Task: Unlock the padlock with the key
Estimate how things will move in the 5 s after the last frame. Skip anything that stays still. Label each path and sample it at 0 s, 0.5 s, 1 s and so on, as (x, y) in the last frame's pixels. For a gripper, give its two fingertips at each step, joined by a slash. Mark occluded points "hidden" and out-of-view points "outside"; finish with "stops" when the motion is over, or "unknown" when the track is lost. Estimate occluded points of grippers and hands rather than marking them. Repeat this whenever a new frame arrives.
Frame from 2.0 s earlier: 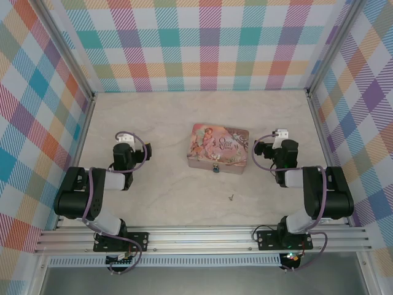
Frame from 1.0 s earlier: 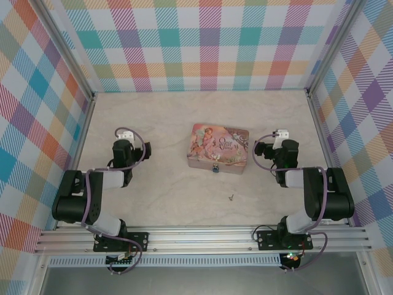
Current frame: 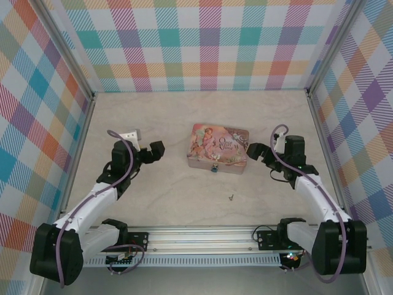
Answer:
pink illustrated tin box: (218, 148) (210, 147) (201, 145) stops
small blue padlock: (214, 168) (205, 166) (195, 163) stops
robot's right gripper: (248, 149)/(263, 157) (225, 151)/(240, 156) (218, 154)/(234, 158) (230, 192)/(239, 193) (227, 198)/(236, 198) (231, 200)/(240, 199) (234, 199)/(243, 198) (237, 201)/(243, 201) (238, 202)/(243, 202) (241, 202)/(241, 202) (237, 195)/(237, 195)

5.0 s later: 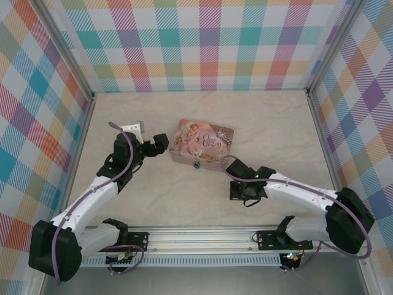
small metal key: hidden hidden hidden hidden hidden (212, 135) (215, 144) (215, 144) hidden hidden (217, 146)
robot's left gripper: (146, 139)/(165, 136) (178, 129)/(193, 133) (204, 136)/(214, 141) (213, 138)/(216, 139) (212, 133)/(212, 134) (210, 133)/(210, 134) (213, 144)/(213, 144) (213, 144)/(213, 144) (213, 144)/(213, 144) (213, 142)/(214, 145) (182, 125)/(197, 137)
robot's right gripper: (237, 194)/(237, 194) (221, 150)/(221, 151) (218, 142)/(218, 143) (218, 142)/(218, 142) (216, 141)/(219, 143) (218, 157)/(224, 145) (215, 152)/(217, 140) (214, 150)/(214, 143) (213, 150)/(213, 146) (214, 148)/(214, 148) (219, 146)/(219, 146)

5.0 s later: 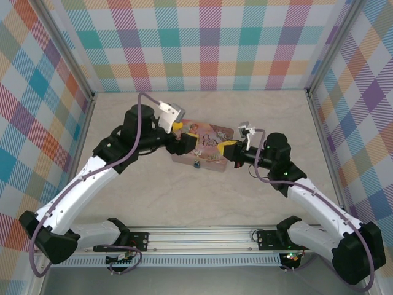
pink illustrated tin box: (201, 145) (201, 145) (201, 145) (202, 144) (202, 143) (203, 142) (203, 141) (204, 141) (204, 140) stops
robot's left gripper: (182, 125)/(197, 137) (172, 155)/(188, 160) (181, 158)/(197, 160) (180, 155)/(195, 157) (182, 157)/(195, 159) (188, 158)/(200, 161) (191, 160)/(202, 162) (194, 160)/(201, 161) (194, 160)/(200, 161) (196, 160)/(199, 160) (199, 156)/(203, 156)
robot's right gripper: (219, 146)/(219, 146) (218, 149)/(218, 149) (215, 146)/(215, 146) (216, 148)/(216, 148) (216, 148)/(216, 148) (215, 148)/(215, 148) (215, 147)/(215, 147) (215, 147)/(215, 147) (215, 147)/(215, 147) (217, 145)/(217, 145) (220, 167)/(220, 167)

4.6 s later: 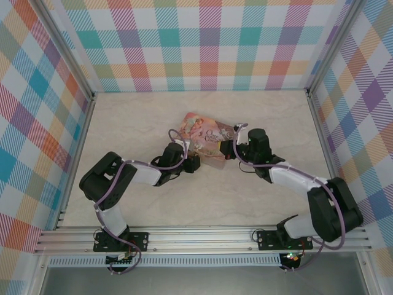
small metal key: hidden hidden (213, 170) (210, 165) (208, 159) (206, 157) (206, 157) stops
robot's left gripper: (196, 160)/(200, 160) (200, 156)/(203, 155) (202, 156)/(205, 154) (202, 156)/(205, 154) (202, 155)/(205, 154) (202, 155)/(205, 153) (201, 155)/(204, 153) stops
robot's right gripper: (219, 144)/(219, 144) (219, 173)/(219, 173) (215, 172)/(215, 172) (211, 165)/(212, 165) (209, 160)/(209, 160) (208, 160)/(208, 160) (208, 159)/(208, 159) (207, 159)/(208, 159) (207, 158)/(207, 158) (205, 157)/(205, 157) (206, 155)/(206, 155)

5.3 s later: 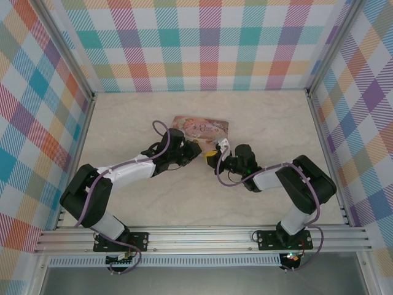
pink illustrated tin box: (200, 135) (198, 134) (197, 134) (204, 134) (209, 135) stops
small metal key: (203, 154) (201, 154) (201, 152) hidden hidden (207, 162) stops
robot's left gripper: (199, 153)/(201, 151) (198, 152)/(201, 150) (199, 151)/(201, 149) (204, 156)/(207, 154) (204, 162)/(211, 156) (193, 159)/(203, 151) (194, 161)/(201, 154) (199, 162)/(204, 156) (202, 161)/(205, 156) stops
robot's right gripper: (205, 155)/(206, 154) (203, 154)/(203, 154) (202, 153)/(202, 152) (207, 158)/(208, 158) (209, 163)/(209, 163) (209, 163)/(209, 163) stops

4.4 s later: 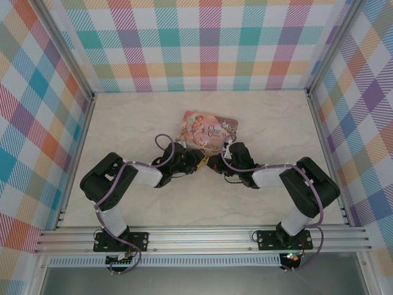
robot's right gripper: (206, 162)/(207, 162) (206, 161)/(207, 162) (212, 160)/(219, 162) (223, 159)/(242, 146) (224, 167)/(239, 148) (214, 177)/(220, 163) (206, 170)/(211, 160) (205, 164)/(209, 158) (207, 161)/(209, 159) stops

